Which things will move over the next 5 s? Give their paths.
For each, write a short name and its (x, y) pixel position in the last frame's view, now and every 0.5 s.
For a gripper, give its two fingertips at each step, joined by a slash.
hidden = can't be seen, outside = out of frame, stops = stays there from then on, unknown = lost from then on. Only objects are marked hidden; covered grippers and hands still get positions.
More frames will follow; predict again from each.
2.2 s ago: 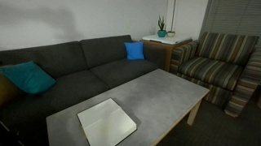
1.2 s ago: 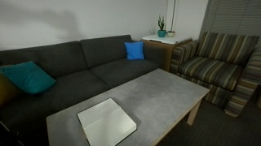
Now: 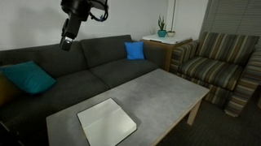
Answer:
gripper: (67, 50)/(64, 48) (70, 49)/(66, 47) (83, 52)/(76, 48) (113, 62)/(104, 56) (117, 67)/(107, 61) (117, 67)/(107, 61) (116, 74)/(107, 68) (117, 83)/(109, 78) (117, 87)/(109, 82) (116, 87)/(108, 82) (108, 93)/(101, 87)

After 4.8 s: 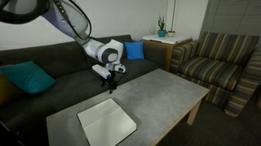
gripper: (111, 93)/(104, 87) (108, 93)/(101, 87) (109, 93)/(102, 87) (114, 95)/(107, 91) (111, 102)/(106, 96) (109, 104)/(104, 99) (106, 103)/(100, 101) (107, 102)/(101, 101) (108, 104)/(102, 104) (105, 106)/(100, 104) (103, 107)/(98, 104)

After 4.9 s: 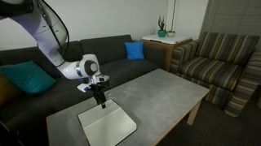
black hardcover book with white pages: (104, 121) (104, 121) (105, 122) (105, 123) (106, 125) (108, 126) (109, 128) (112, 130) (116, 132) stops
gripper: (104, 107)/(99, 104) (101, 106)/(96, 103) (102, 107)/(96, 106) (102, 107)/(95, 107) (101, 109)/(95, 108) (100, 111)/(94, 111) (103, 111)/(97, 111) (109, 107)/(103, 108) (116, 105)/(111, 106) (115, 104)/(111, 106) (115, 104)/(113, 106)

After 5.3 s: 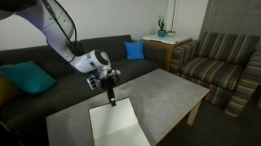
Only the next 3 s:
black hardcover book with white pages: (117, 131) (117, 131) (117, 131) (118, 134) (120, 138) (122, 142) (124, 144)
gripper: (115, 106)/(114, 107) (114, 108)/(115, 110) (114, 106)/(115, 110) (111, 111)/(113, 116) (101, 132)/(105, 137) (114, 125)/(116, 125) (129, 104)/(126, 102)

